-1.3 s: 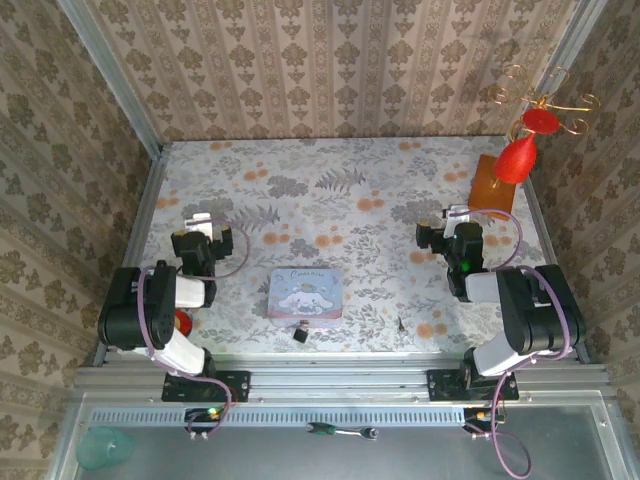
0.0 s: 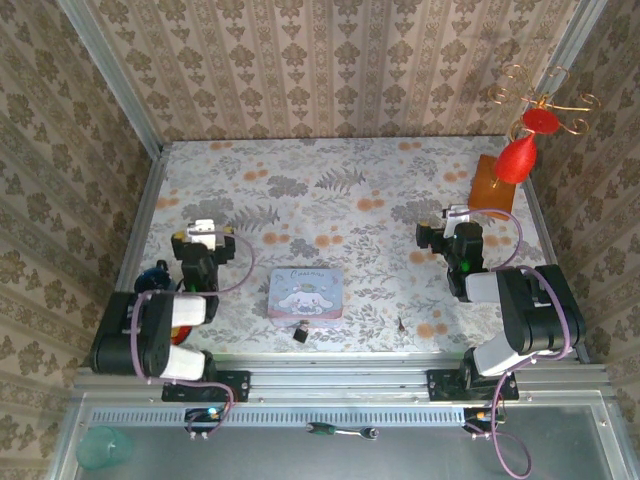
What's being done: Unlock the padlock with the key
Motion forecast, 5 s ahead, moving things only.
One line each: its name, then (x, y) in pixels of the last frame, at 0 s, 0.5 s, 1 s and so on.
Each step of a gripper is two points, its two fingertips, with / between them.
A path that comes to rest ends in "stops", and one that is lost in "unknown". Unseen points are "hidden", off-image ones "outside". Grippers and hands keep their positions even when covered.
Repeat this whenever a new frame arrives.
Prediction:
robot's left gripper: (186, 231)/(222, 229) (182, 193)/(223, 189) (175, 249)/(201, 227) (237, 269)/(270, 264) (262, 290)/(296, 300) (249, 285)/(284, 294) (250, 283)/(285, 290) (250, 283)/(285, 290) (250, 284)/(285, 289) (255, 277)/(289, 281) (273, 268)/(304, 273)
robot's right gripper: (426, 223)/(460, 222) (423, 214)/(459, 213) (441, 211)/(473, 225) (391, 254)/(424, 261) (374, 289)/(410, 289) (394, 323)/(420, 325) (402, 328)/(413, 329) (400, 328)/(407, 328) (400, 327)/(403, 327) (400, 319)/(400, 319) (383, 294)/(384, 294)

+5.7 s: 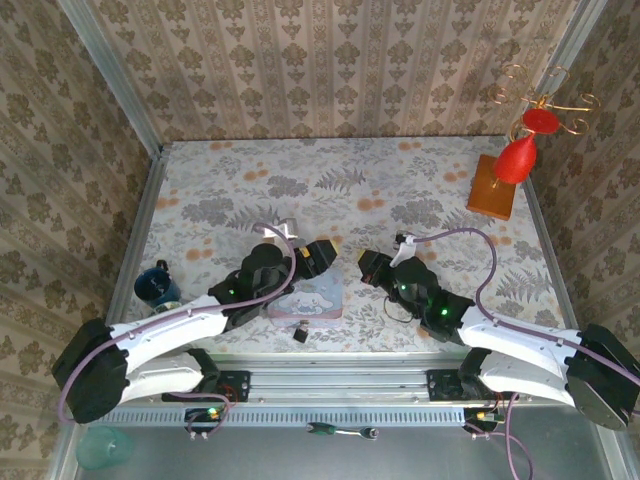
small metal key: hidden (355, 246) (352, 250) (347, 252) (345, 253) (338, 257) (333, 263) (334, 264) (337, 265) (344, 251) (332, 246)
robot's left gripper: (320, 249)/(335, 244) (330, 246)/(347, 261) (341, 261)/(347, 276) (346, 254)/(351, 264) (348, 258)/(348, 259) (334, 251)/(335, 251) (330, 260)/(330, 261) (331, 263)/(331, 263) (333, 262)/(333, 262) (306, 231)/(318, 250) (322, 229)/(329, 235)
robot's right gripper: (361, 252)/(362, 252) (359, 238)/(360, 239) (354, 243)/(354, 243) (351, 246)/(351, 246) (350, 245)/(351, 245) (363, 236)/(371, 239) (346, 254)/(351, 260) (334, 261)/(338, 266) (336, 264)/(337, 265) (348, 252)/(348, 253) (337, 247)/(337, 247)

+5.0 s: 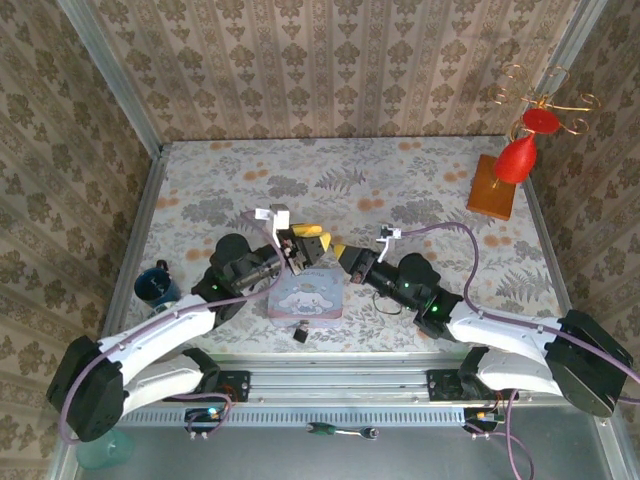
small metal key: (332, 246) (337, 244) (339, 243) (338, 243) (337, 244) (334, 243) (342, 243) (346, 243) stops
robot's left gripper: (321, 229)/(329, 235) (334, 232)/(340, 236) (332, 234)/(339, 236) (336, 236)/(340, 237) (337, 235)/(338, 235) (330, 232)/(330, 233) (341, 233)/(341, 233) (345, 231)/(345, 231) stops
robot's right gripper: (337, 247)/(337, 247) (342, 243)/(343, 243) (344, 244)/(344, 244) (344, 244)/(344, 244) (344, 245)/(344, 245) (350, 243)/(359, 242) (347, 250)/(354, 248) stops

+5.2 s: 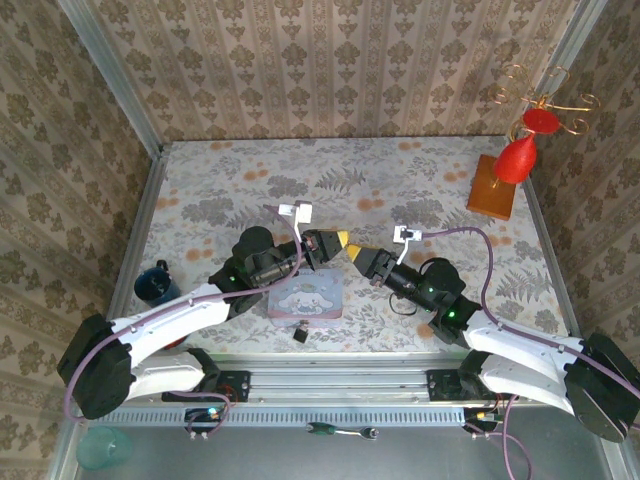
small metal key: (348, 244) (348, 242) (358, 237) (386, 243) (390, 248) stops
blue and pink cartoon tin box: (305, 297) (305, 297) (305, 297) (305, 297) (305, 297) (305, 297) (304, 281) (303, 253) (304, 237) stops
robot's left gripper: (348, 234)/(348, 234) (347, 232)/(348, 232) (309, 233)/(322, 235) (277, 292)/(294, 295) (282, 330)/(305, 334) (289, 323)/(312, 325) (291, 314)/(312, 313) (293, 277)/(312, 275) (298, 268)/(313, 268) (291, 276)/(306, 276) (301, 269)/(315, 269)
robot's right gripper: (349, 248)/(351, 248) (349, 247)/(349, 247) (361, 245)/(362, 245) (394, 247)/(395, 247) (391, 261)/(391, 261) (390, 256)/(391, 256) stops

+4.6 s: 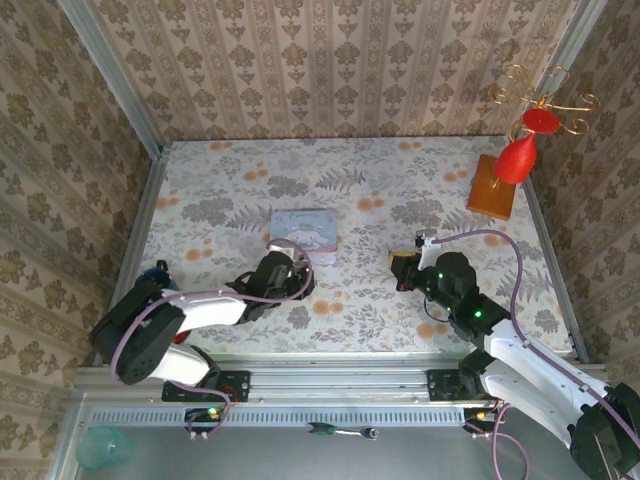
small metal key: (389, 251) (391, 251) (382, 259) (372, 267) (350, 280) (343, 283) (342, 282) stops
blue and pink cartoon tin box: (304, 237) (304, 237) (306, 238) (309, 238) (315, 243) (320, 245) (324, 245) (327, 243) (330, 242) stops
robot's left gripper: (294, 277)/(310, 277) (302, 268)/(315, 267) (308, 264)/(312, 264) (315, 263)/(319, 262) (324, 268)/(327, 267) (332, 270)/(334, 269) (334, 271)/(337, 269) (337, 269)/(339, 267) (338, 266)/(340, 264) (339, 263)/(341, 261) (340, 261)/(342, 259)
robot's right gripper: (392, 255)/(393, 255) (394, 255)/(395, 255) (392, 259)/(393, 258) (375, 272)/(376, 272) (352, 289)/(353, 289) (345, 289)/(346, 289) (344, 289)/(344, 289) (346, 284)/(346, 284) stops

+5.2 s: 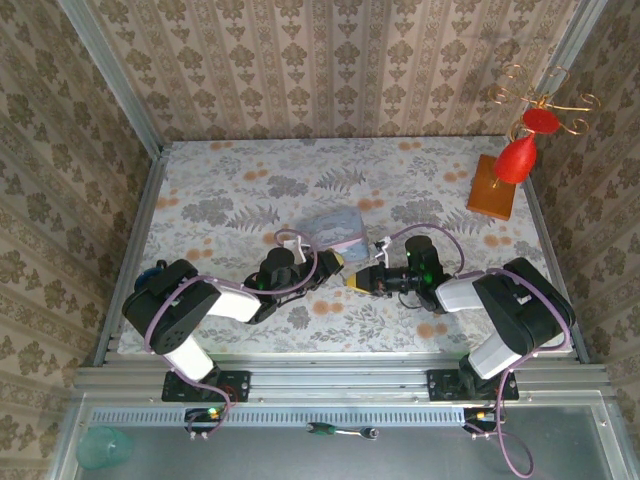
robot's right gripper: (348, 283)/(348, 283) (352, 279)/(352, 280) (352, 281)/(352, 281) (351, 280)/(352, 280) (350, 280)/(350, 280) (350, 280)/(350, 280) (350, 280)/(350, 280) (350, 277)/(350, 277) (351, 273)/(351, 273) stops

